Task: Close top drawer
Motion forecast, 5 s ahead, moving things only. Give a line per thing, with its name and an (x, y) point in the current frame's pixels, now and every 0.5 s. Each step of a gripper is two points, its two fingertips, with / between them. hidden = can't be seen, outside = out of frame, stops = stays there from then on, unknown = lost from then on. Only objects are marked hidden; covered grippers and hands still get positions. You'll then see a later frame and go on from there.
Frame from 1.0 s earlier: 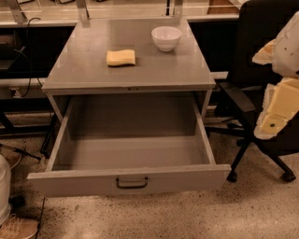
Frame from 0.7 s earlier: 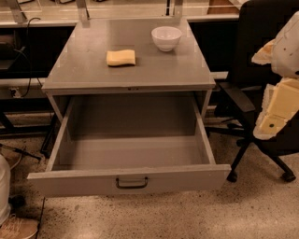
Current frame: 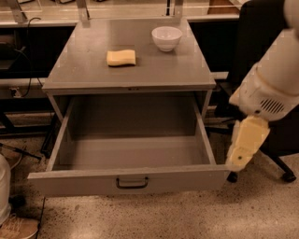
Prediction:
gray drawer with black handle: (131, 144) (131, 144) (131, 144) (131, 144) (131, 144) (131, 144) (131, 144) (131, 139) (131, 134) (132, 130) (132, 123)
robot gripper with yellow fingers: (234, 169)/(228, 162) (215, 183)/(210, 176) (206, 179)/(201, 173) (205, 181)/(201, 175) (203, 186)/(199, 180) (198, 194)/(193, 188) (187, 190)/(183, 184) (181, 182)/(177, 177) (177, 175)/(173, 170) (176, 167)/(172, 162) (175, 156)/(172, 151)

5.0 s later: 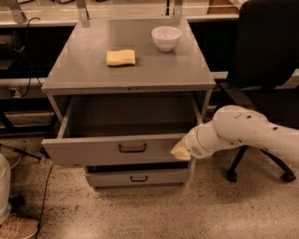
gray drawer with black handle: (132, 123) (132, 115) (132, 111) (132, 109) (132, 107) stops
robot gripper with yellow fingers: (175, 156)/(172, 151) (174, 148)/(171, 143) (171, 138)/(167, 134) (167, 131)/(163, 126) (165, 128)/(162, 123) (163, 127)/(160, 122) (162, 125)/(159, 121) stops

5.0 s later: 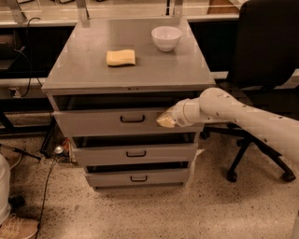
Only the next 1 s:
robot gripper with yellow fingers: (161, 124)/(158, 120) (168, 133)/(164, 128) (171, 141)/(168, 137)

